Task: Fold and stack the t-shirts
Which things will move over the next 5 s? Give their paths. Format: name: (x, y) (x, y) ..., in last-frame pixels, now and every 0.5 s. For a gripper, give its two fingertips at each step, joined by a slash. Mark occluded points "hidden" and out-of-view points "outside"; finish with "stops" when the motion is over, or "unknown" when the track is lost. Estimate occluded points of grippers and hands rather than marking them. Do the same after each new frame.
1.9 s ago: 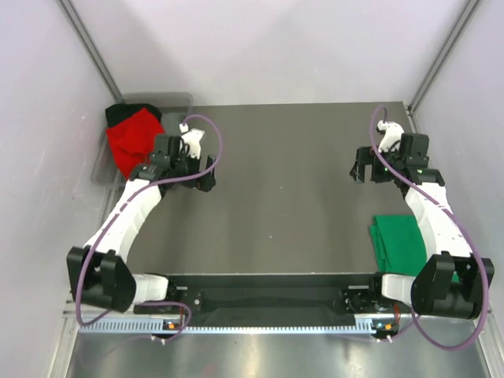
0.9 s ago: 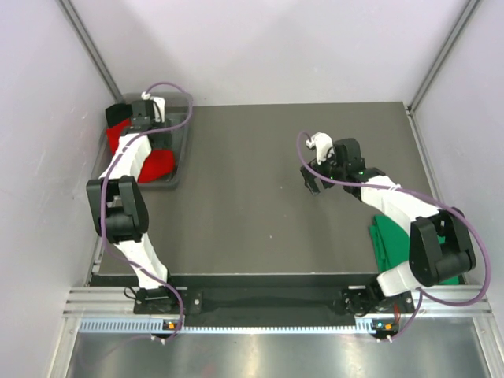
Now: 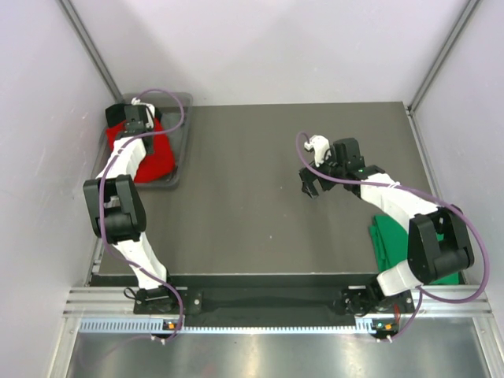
red t-shirt: (141, 147) (141, 147) (141, 147) (141, 147) (141, 147) (141, 147) (148, 146) (174, 145) (274, 169) (287, 185) (294, 193)
robot's left gripper: (136, 151)/(143, 151) (140, 152)/(140, 152) (149, 149)/(149, 149) (152, 139)/(168, 143) (148, 156)/(163, 162) (144, 159)/(144, 159) (143, 144)/(143, 144) (192, 93)/(192, 93) (223, 103)/(241, 116) (209, 181)/(225, 190) (184, 180)/(200, 184)
robot's right gripper: (303, 189)/(322, 173) (304, 189)/(322, 173) (320, 176)/(342, 159) (313, 187)/(333, 170) (310, 191)/(328, 174) (308, 194)/(326, 176) (310, 197)/(328, 180) (314, 199)/(331, 182) (333, 189)/(354, 175) (305, 197)/(320, 171) (280, 183)/(291, 163)

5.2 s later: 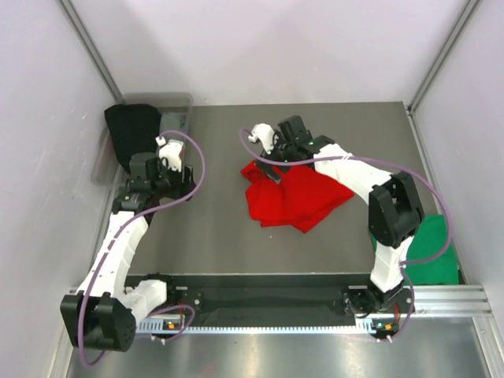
red t-shirt: (294, 193) (294, 193) (294, 193) (296, 189) (309, 174) (327, 170) (334, 183) stops
robot's left gripper: (179, 182)/(196, 186) (178, 183)/(194, 187) (177, 183)/(194, 187) (176, 183)/(192, 186) (177, 183)/(193, 186) (185, 186)/(201, 190) (257, 178)/(266, 186) (282, 198)/(288, 207) (284, 194)/(288, 201) (285, 195)/(288, 200) (287, 198)/(290, 203)
robot's right gripper: (266, 177)/(276, 158) (259, 186)/(267, 170) (261, 177)/(264, 172) (272, 158)/(272, 158) (291, 88)/(291, 88) (388, 95)/(388, 95) (382, 150)/(382, 150) (375, 163)/(375, 163) stops

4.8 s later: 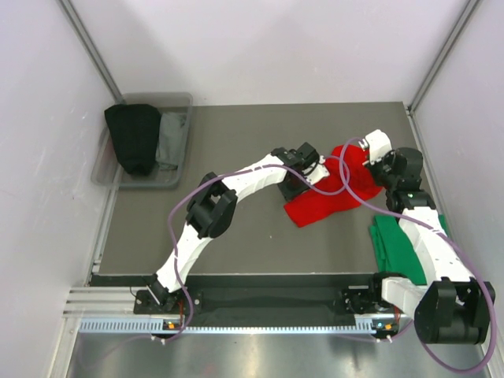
red t-shirt: (333, 184) (333, 184) (333, 184) (334, 184) (333, 184) (333, 184) (333, 184) (332, 185) (300, 188) (271, 195) (275, 199)
robot's left gripper: (286, 197)/(289, 202) (288, 199)/(288, 199) (263, 179)/(263, 179) (272, 181)/(275, 187) (286, 190)/(289, 195) (287, 198)/(289, 203) (288, 196)/(290, 201) (283, 199)/(283, 199) (234, 147)/(234, 147) (225, 153)/(225, 153) (227, 196)/(227, 196)
robot's right gripper: (376, 164)/(376, 164) (376, 164)/(376, 164) (374, 162)/(374, 162) (374, 155)/(374, 155) (372, 165)/(372, 165) (373, 165)/(373, 165) (373, 165)/(373, 165) (373, 166)/(373, 166) (379, 141)/(379, 141) (381, 176)/(385, 175) (327, 152)/(337, 144)

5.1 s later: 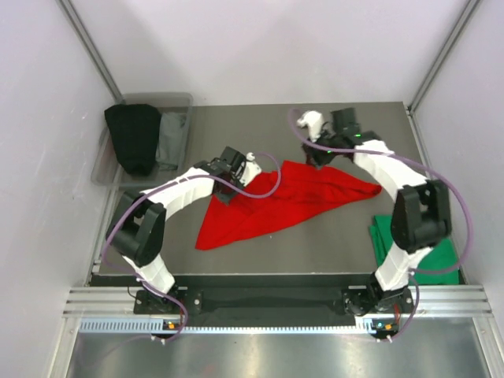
red t-shirt: (276, 200) (275, 200) (275, 200) (275, 200) (278, 193) (288, 172) (300, 159) (313, 174) (292, 215) (292, 202) (290, 190)
robot's left gripper: (226, 199)/(226, 199) (213, 196)/(213, 196) (212, 195)/(212, 195) (211, 194)/(211, 194) (213, 176)/(213, 176) (205, 124)/(205, 124) (164, 97)/(164, 97) (114, 100)/(114, 100) (187, 144)/(187, 144) (205, 142)/(205, 142) (215, 115)/(215, 115)
robot's right gripper: (307, 163)/(315, 154) (284, 170)/(290, 160) (279, 176)/(285, 166) (282, 172)/(284, 169) (309, 138)/(309, 138) (386, 97)/(386, 97) (480, 81)/(480, 81) outside (413, 114)/(413, 114) (383, 121)/(383, 121) (373, 104)/(373, 104)

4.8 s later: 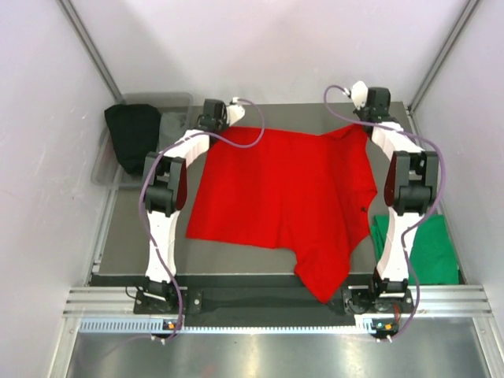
red t-shirt: (291, 195) (289, 182) (289, 181) (290, 174) (289, 172) (288, 170) (288, 170) (289, 171) (287, 178) (284, 182) (283, 184)
robot's left gripper: (210, 126)/(210, 126) (224, 109)/(224, 109) (221, 104)/(221, 104) (219, 93)/(219, 93) (217, 97)/(217, 97) (218, 111)/(218, 111) (220, 94)/(220, 94) (220, 98)/(220, 98) (216, 114)/(216, 114) (211, 116)/(211, 116) (209, 128)/(209, 128)
robot's right gripper: (376, 117)/(376, 117) (360, 99)/(360, 99) (366, 116)/(366, 116) (375, 103)/(375, 103) (373, 112)/(373, 112) (372, 118)/(372, 118) (375, 118)/(375, 118) (385, 121)/(385, 121) (379, 142)/(379, 142) (376, 155)/(376, 155) (368, 170)/(368, 170)

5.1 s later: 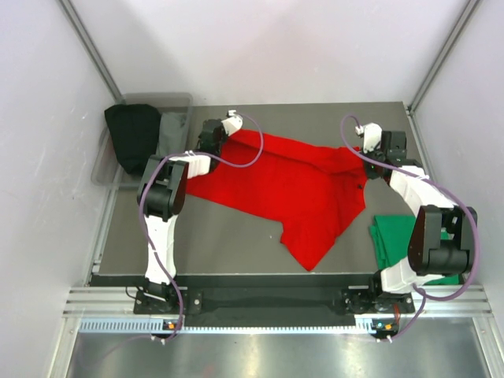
red t-shirt: (283, 184) (283, 184) (283, 184) (283, 184) (283, 184) (286, 183) (293, 180) stops
robot's left gripper: (208, 130)/(208, 130) (201, 131)/(206, 134) (191, 113)/(204, 121) (209, 114)/(221, 122) (212, 128)/(223, 135) (213, 130)/(223, 135) (212, 134)/(222, 138) (208, 116)/(220, 120) (212, 140)/(223, 144) stops
robot's right gripper: (367, 170)/(367, 170) (363, 172)/(363, 172) (357, 173)/(364, 171) (355, 152)/(363, 149) (358, 156)/(368, 154) (365, 153)/(365, 153) (370, 146)/(370, 146) (372, 154)/(380, 153) (360, 153)/(368, 149) (327, 169)/(331, 164) (326, 172)/(331, 167)

